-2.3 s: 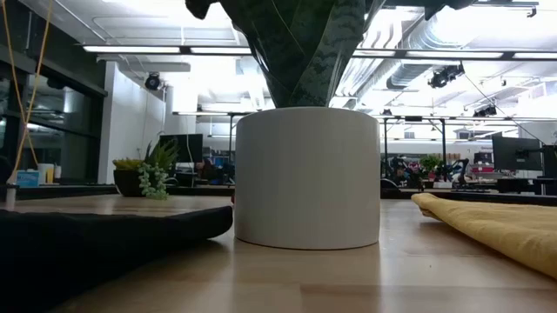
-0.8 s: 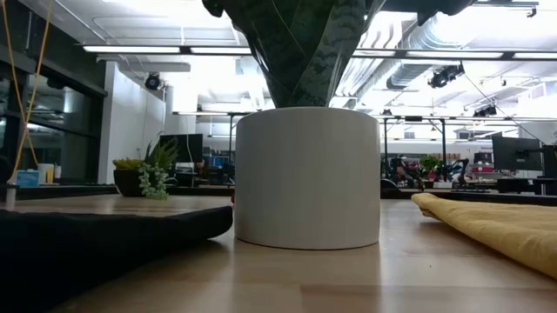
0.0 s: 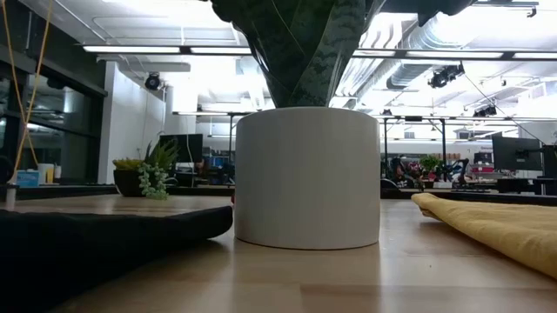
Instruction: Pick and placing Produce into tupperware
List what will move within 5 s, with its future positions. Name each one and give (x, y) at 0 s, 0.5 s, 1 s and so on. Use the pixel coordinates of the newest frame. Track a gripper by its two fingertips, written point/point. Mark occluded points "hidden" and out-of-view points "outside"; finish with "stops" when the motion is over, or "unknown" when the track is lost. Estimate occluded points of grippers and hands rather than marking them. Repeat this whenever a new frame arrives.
robot's right gripper: outside/(293, 1) outside/(292, 2) outside/(288, 0) outside/(284, 2) outside/(282, 3) outside/(282, 2) outside outside stops

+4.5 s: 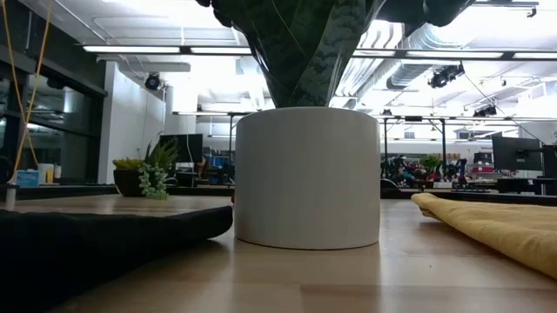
robot's left gripper: (262, 3)/outside (263, 5)/outside (262, 10)/outside outside outside outside outside outside outside outside outside
robot's right gripper: outside outside (281, 2)/(281, 2) (285, 42)/(285, 42) (298, 80)/(298, 80) (318, 87)/(318, 87) (342, 89)/(342, 89) (346, 89)/(346, 89) (334, 88)/(334, 88) (336, 103)/(336, 103) (335, 128)/(335, 128)

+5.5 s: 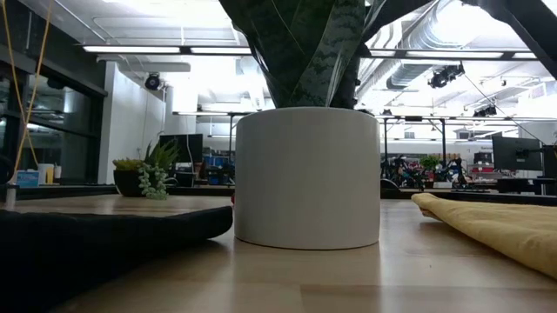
robot's left gripper: outside outside outside outside outside outside outside outside outside (198, 1)/outside (203, 26)/(196, 11)
robot's right gripper: (332, 144)/(332, 144) (334, 149)/(334, 149) (333, 149)/(333, 149) (334, 149)/(334, 149) (333, 149)/(334, 149) (328, 148)/(335, 150) (324, 138)/(331, 141) (307, 85)/(313, 90) (306, 61)/(309, 68) (310, 56)/(312, 62) (316, 54)/(317, 60)

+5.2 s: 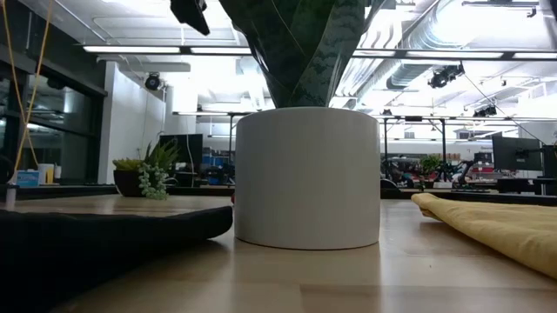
robot's left gripper: (205, 34)/(197, 20) (229, 64)/(220, 48) (239, 107)/(238, 92) (254, 119)/(257, 107) (248, 122)/(249, 111) (263, 104)/(263, 85) (253, 122)/(257, 108) (247, 139)/(247, 124) (246, 149)/(245, 139) (245, 153)/(243, 143) (247, 152)/(242, 144)
robot's right gripper: (336, 50)/(337, 54) (379, 50)/(384, 57) (410, 61)/(415, 68) (411, 58)/(414, 66) (405, 54)/(409, 62) (404, 56)/(408, 63) stops

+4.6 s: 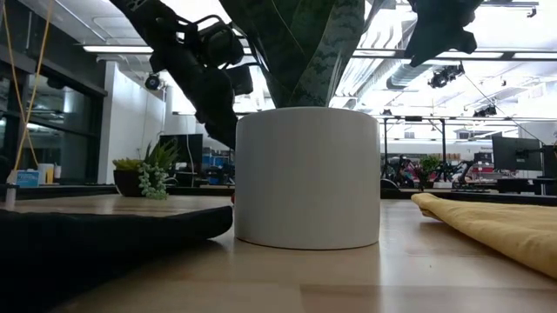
robot's left gripper: (245, 153)/(243, 143) (248, 151)/(242, 144) (255, 161)/(246, 156) (258, 179)/(252, 176) (263, 182)/(259, 174) (267, 186)/(266, 179) (268, 189)/(266, 182) (270, 195)/(268, 190) (270, 197)/(268, 193) stops

